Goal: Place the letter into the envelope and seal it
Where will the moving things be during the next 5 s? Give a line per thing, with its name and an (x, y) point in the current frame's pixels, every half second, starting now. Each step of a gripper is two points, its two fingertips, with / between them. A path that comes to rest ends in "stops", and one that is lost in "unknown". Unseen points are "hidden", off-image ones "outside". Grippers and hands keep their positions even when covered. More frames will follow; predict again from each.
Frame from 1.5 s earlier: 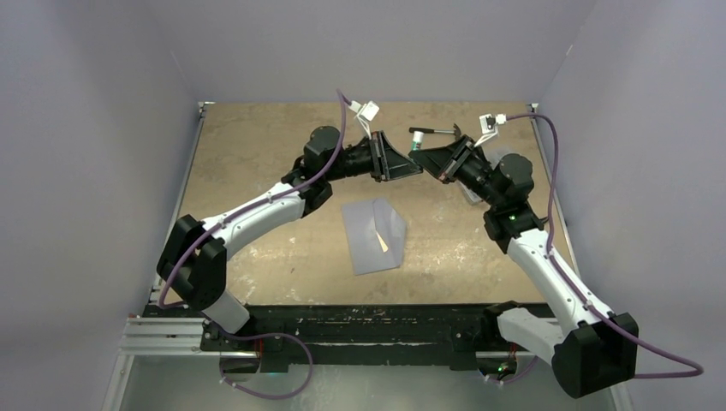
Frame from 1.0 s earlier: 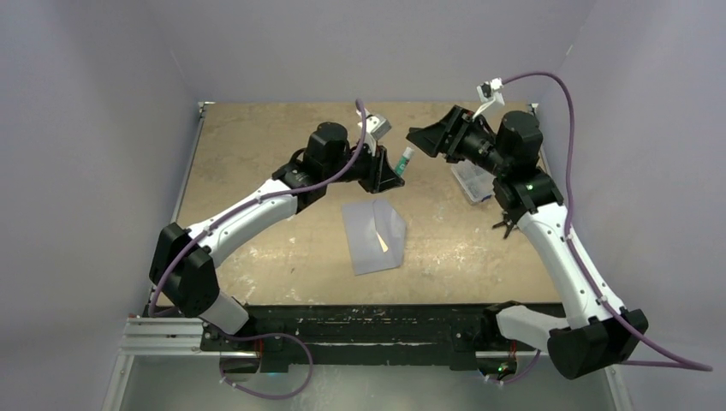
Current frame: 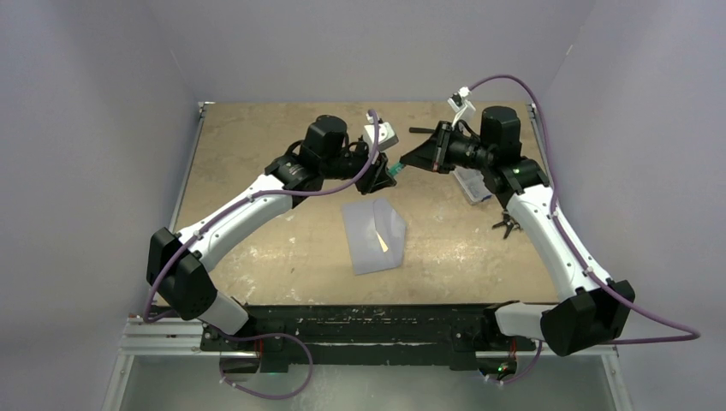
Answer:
green and white glue stick: (395, 169) (394, 171) (393, 173) (394, 173) (395, 172) (395, 171) (394, 162) (391, 158) (383, 165) stops
small white glue cap: hidden hidden hidden hidden hidden (408, 167) (407, 158) (402, 153) (392, 159) (391, 159) (387, 161)
robot's left gripper: (393, 175)/(396, 182) (402, 171)/(406, 177) (402, 177)/(405, 182) (397, 180)/(399, 185) (396, 178)/(397, 184) (392, 180)/(393, 186) (369, 185)/(373, 195) (365, 162)/(376, 182) (379, 169)/(382, 179) (384, 172)/(385, 176) (384, 174)/(384, 179)
robot's right gripper: (403, 161)/(403, 161) (400, 166)/(402, 167) (399, 166)/(402, 167) (403, 169)/(404, 170) (406, 168)/(407, 169) (410, 167)/(411, 168) (415, 154)/(417, 155) (397, 159)/(399, 159) (389, 165)/(390, 165) (385, 164)/(387, 164) (382, 158)/(388, 157)

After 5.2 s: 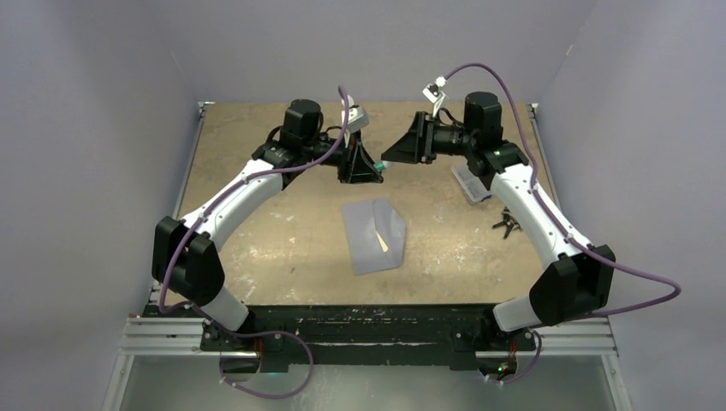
green and white glue stick: (378, 167) (376, 167) (368, 168) (358, 169) (349, 169) (348, 170) (350, 166) (360, 156) (370, 147) (378, 141) (377, 142)
small white glue cap: (385, 163) hidden hidden hidden hidden (439, 205) stops
robot's left gripper: (383, 174)/(383, 178) (381, 173)/(382, 177) (373, 176)/(374, 181) (356, 183)/(357, 187) (353, 173)/(355, 177) (352, 175)/(354, 179) (352, 170)/(355, 173) (376, 152)/(379, 155) (387, 147)/(389, 149) (388, 145)/(391, 147) (386, 143)/(395, 155)
robot's right gripper: (382, 156)/(389, 156) (382, 162)/(383, 162) (380, 161)/(381, 161) (402, 127)/(404, 127) (428, 192)/(432, 193) (435, 204)/(444, 204) (430, 196)/(452, 198) (400, 122)/(414, 118) (379, 130)/(386, 129) (378, 129)/(380, 129) (376, 131)/(377, 131)

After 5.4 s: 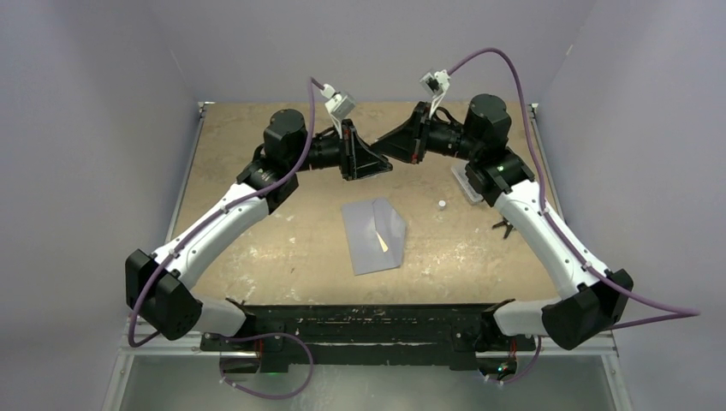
green and white glue stick: hidden hidden (371, 118) (370, 118) (367, 116) (363, 116) (363, 117) (356, 101) (353, 98) (355, 100) (355, 106)
robot's left gripper: (390, 162)/(392, 165) (391, 158)/(393, 161) (392, 125)/(394, 128) (389, 115)/(390, 118) (387, 112)/(388, 115) (380, 110)/(383, 117) (374, 115)/(376, 117) (365, 97)/(368, 96) (361, 94)/(364, 92) (362, 96)/(365, 93) (361, 99)/(364, 99)
robot's right gripper: (372, 144)/(373, 143) (379, 150)/(394, 138) (395, 152)/(396, 144) (385, 140)/(381, 135) (374, 133)/(371, 130) (369, 132)/(368, 132) (368, 134)/(368, 134) (365, 119)/(376, 108) (362, 115)/(375, 104) (357, 117)/(366, 107) (363, 118)/(363, 118)

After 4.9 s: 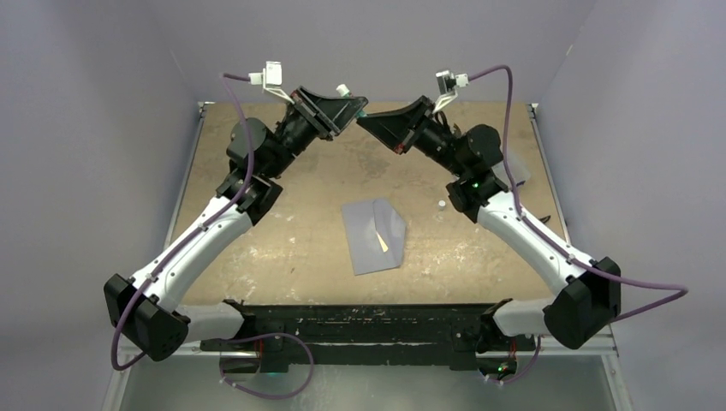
green and white glue stick: (354, 104) (363, 120) (359, 107) (357, 98) (359, 102) (363, 119) (365, 127) (350, 108) (363, 107) stops
robot's left gripper: (361, 98)/(363, 97) (372, 111)/(373, 115) (362, 90)/(364, 92) (366, 93)/(368, 94) (368, 95)/(370, 96) (369, 108)/(371, 111) (378, 124)/(379, 130) (360, 99)/(361, 102) (374, 102)/(373, 100) stops
robot's right gripper: (361, 116)/(362, 116) (380, 125)/(375, 126) (378, 129)/(385, 110) (362, 114)/(370, 101) (365, 110)/(367, 107) (372, 122)/(372, 122) (386, 132)/(373, 137) (394, 138)/(399, 119) (375, 127)/(399, 97) (367, 118)/(384, 94) (365, 116)/(373, 104)

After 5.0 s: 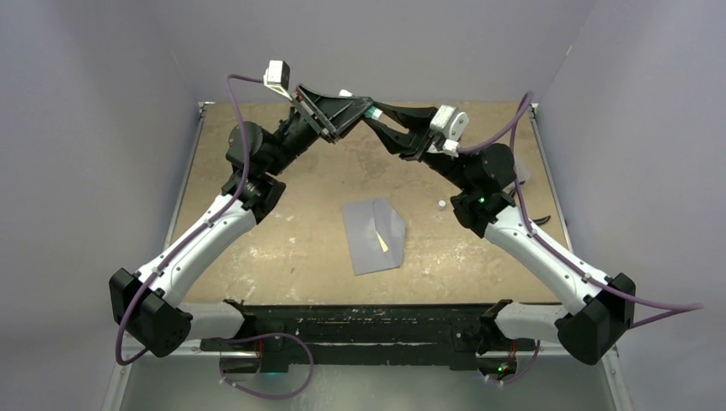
green and white glue stick: (361, 104) (361, 105) (364, 105) (368, 108) (365, 114) (362, 119) (362, 126) (358, 121) (357, 119) (359, 118) (361, 112)
robot's left gripper: (372, 101)/(371, 99) (372, 102)/(371, 100) (370, 107)/(369, 99) (354, 101)/(352, 92) (358, 105)/(357, 100) (359, 104)/(358, 102) (360, 112)/(358, 109) (356, 109)/(353, 106) stops
robot's right gripper: (365, 115)/(372, 104) (361, 117)/(375, 97) (366, 110)/(370, 104) (374, 111)/(378, 106) (371, 115)/(374, 110) (366, 122)/(370, 116) (351, 131)/(362, 110) (347, 128)/(357, 107) (345, 124)/(354, 104) (345, 124)/(353, 105) (346, 116)/(350, 108)

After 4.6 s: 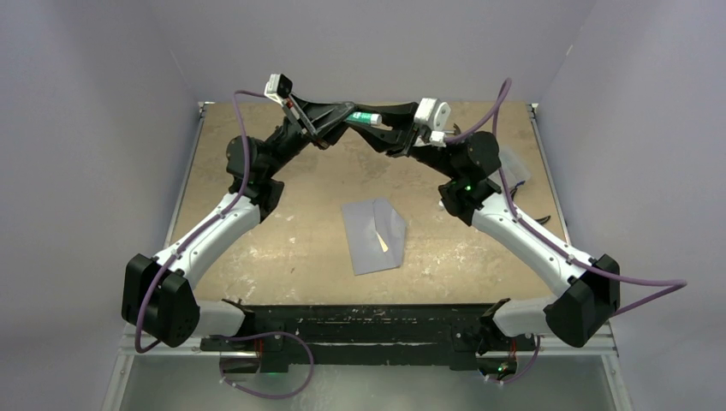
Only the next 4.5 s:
green and white glue stick: (360, 117) (362, 111) (379, 165) hidden hidden hidden hidden hidden hidden hidden
robot's left gripper: (358, 108)/(355, 105) (367, 119)/(355, 101) (342, 155)/(348, 147) (356, 204)/(358, 203) (362, 220)/(364, 219) (361, 225)/(362, 224) (364, 223)/(365, 223) stops
robot's right gripper: (347, 118)/(351, 108) (348, 112)/(352, 105) (382, 142)/(388, 141) (366, 230)/(371, 228) (370, 232)/(375, 231) (370, 231)/(376, 230) (370, 224)/(376, 223) (370, 224)/(375, 222) (372, 234)/(376, 232) (369, 221)/(374, 219)

